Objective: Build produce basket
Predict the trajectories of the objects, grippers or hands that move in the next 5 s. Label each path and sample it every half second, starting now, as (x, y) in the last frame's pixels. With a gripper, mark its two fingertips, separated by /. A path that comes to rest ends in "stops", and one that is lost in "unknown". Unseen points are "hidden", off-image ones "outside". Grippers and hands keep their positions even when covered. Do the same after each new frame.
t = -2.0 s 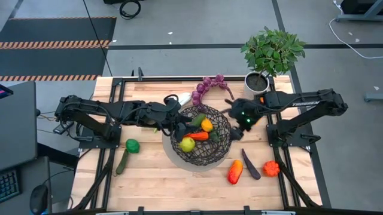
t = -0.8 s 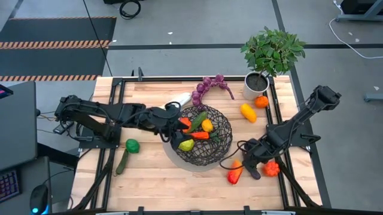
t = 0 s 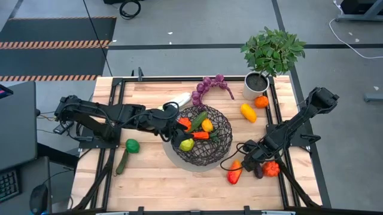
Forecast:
purple eggplant: (255, 164) (255, 164) (251, 166) (235, 153) (220, 138) (208, 139) (202, 142) stops
robot's left gripper: (188, 128)/(194, 136) (186, 128)/(193, 135) (187, 131)/(194, 138) (186, 121)/(194, 127) (200, 120)/(203, 127) (199, 121)/(202, 129) (197, 120)/(200, 128) stops
robot's right gripper: (248, 167)/(257, 160) (251, 165)/(256, 160) (251, 167)/(253, 165) (233, 158)/(235, 156) (216, 131)/(218, 130) (210, 128)/(218, 125) (227, 155)/(238, 154) (234, 170)/(248, 171) (230, 170)/(244, 171) (231, 169)/(245, 170) (236, 173)/(248, 172)

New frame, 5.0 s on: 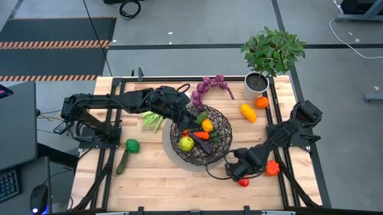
red-orange mango: (242, 174) (243, 174) (233, 154) (222, 134) (213, 141) stops
yellow mango: (248, 113) (248, 113) (248, 113) (248, 113) (248, 113) (248, 113) (248, 113) (248, 113) (245, 113) (239, 113) (226, 108)
robot's left gripper: (197, 119)/(200, 126) (197, 119)/(200, 125) (197, 115)/(201, 122) (196, 117)/(201, 123) (196, 118)/(200, 125) (196, 114)/(201, 120) (196, 114)/(202, 119) (196, 115)/(202, 119) (196, 115)/(202, 118) (192, 112)/(199, 116) (184, 109)/(191, 115)
robot's right gripper: (236, 173)/(248, 172) (241, 177)/(251, 175) (227, 148)/(235, 149) (219, 129)/(228, 127) (226, 117)/(239, 115) (241, 108)/(255, 104) (243, 112)/(256, 107) (243, 117)/(254, 111) (242, 119)/(251, 115) (236, 119)/(242, 117) (222, 109)/(227, 105)

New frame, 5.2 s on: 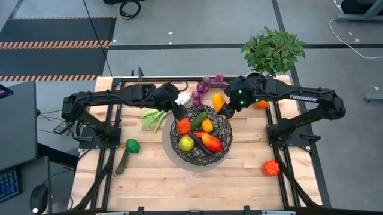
yellow mango: (220, 105) (206, 128) (200, 125) stops
white and green celery bunch: (167, 109) (167, 109) (167, 109) (167, 109) (167, 109) (167, 109) (167, 109) (167, 109) (166, 109) (161, 103) (161, 102)
robot's left gripper: (177, 104)/(185, 110) (163, 109)/(172, 115) (141, 125)/(152, 130) (138, 120)/(150, 125) (154, 101)/(162, 108) (163, 102)/(166, 111) (160, 106)/(165, 113) (164, 105)/(169, 113) (164, 109)/(169, 117) (160, 113)/(161, 114) (160, 101)/(161, 102)
robot's right gripper: (218, 113)/(223, 109) (215, 124)/(222, 118) (214, 120)/(223, 113) (215, 117)/(222, 107) (218, 115)/(227, 107) (218, 112)/(229, 107) (219, 114)/(230, 110) (219, 116)/(230, 112) (219, 118)/(230, 114) (219, 118)/(230, 114) (219, 115)/(230, 110)

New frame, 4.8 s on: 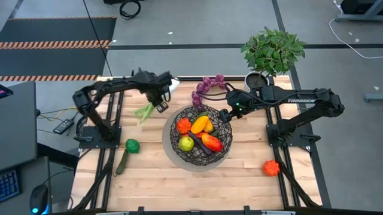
white and green celery bunch: (157, 99) (168, 107) (180, 127) (190, 127) (196, 142) (194, 143) (194, 142) (194, 137) stops
robot's left gripper: (157, 103)/(158, 105) (168, 112)/(169, 114) (179, 131)/(181, 133) (192, 130)/(196, 134) (191, 127)/(197, 133) (186, 118)/(190, 125) (177, 114)/(180, 119) (175, 125)/(178, 130) (174, 123)/(177, 129) (141, 125)/(148, 130) (125, 145)/(137, 147)
robot's right gripper: (219, 119)/(230, 113) (219, 106)/(230, 102) (216, 101)/(223, 94) (218, 105)/(223, 98) (217, 102)/(224, 96) (218, 122)/(223, 114) (217, 146)/(222, 134) (222, 136)/(231, 125) (221, 131)/(229, 121) (221, 128)/(230, 118) (222, 127)/(229, 116)

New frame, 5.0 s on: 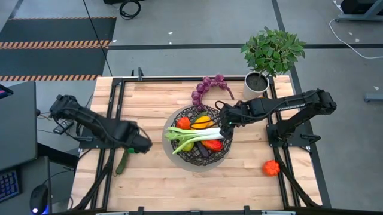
round green avocado: (132, 146) hidden (135, 146) (134, 144) hidden (161, 124) (182, 121) (191, 135) (197, 152) stops
robot's left gripper: (125, 145)/(137, 147) (124, 149)/(138, 148) (128, 148)/(141, 145) (128, 146)/(140, 143) (137, 140)/(148, 139) (154, 131)/(164, 134) (178, 121)/(185, 128) (187, 133)/(192, 142) (184, 131)/(191, 140) (144, 145)/(156, 153) (126, 154)/(138, 161)
robot's right gripper: (222, 127)/(229, 116) (223, 127)/(228, 115) (224, 127)/(229, 114) (225, 126)/(230, 113) (228, 123)/(234, 111) (233, 115)/(243, 106) (232, 115)/(243, 109) (231, 116)/(243, 112) (232, 122)/(243, 116) (233, 128)/(241, 118) (232, 129)/(240, 118)

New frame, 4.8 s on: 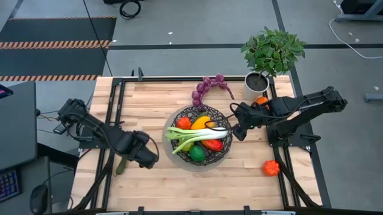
dark green cucumber: (122, 162) (122, 162) (122, 162) (123, 162) (131, 164) (150, 154) (175, 137) (195, 138) (205, 147) stops
robot's left gripper: (133, 152)/(146, 159) (120, 157)/(132, 162) (121, 161)/(132, 165) (121, 160)/(131, 164) (130, 163)/(132, 165) (155, 155)/(158, 157) (180, 128)/(182, 129) (198, 127)/(201, 129) (197, 121)/(203, 124) (179, 107)/(184, 112) (176, 114)/(180, 120)
robot's right gripper: (233, 128)/(240, 117) (232, 130)/(240, 120) (232, 131)/(241, 123) (231, 131)/(241, 124) (231, 130)/(241, 123) (232, 129)/(242, 122) (235, 134)/(245, 127) (244, 123)/(253, 117) (240, 118)/(250, 113) (246, 138)/(257, 133) (253, 153)/(265, 146)

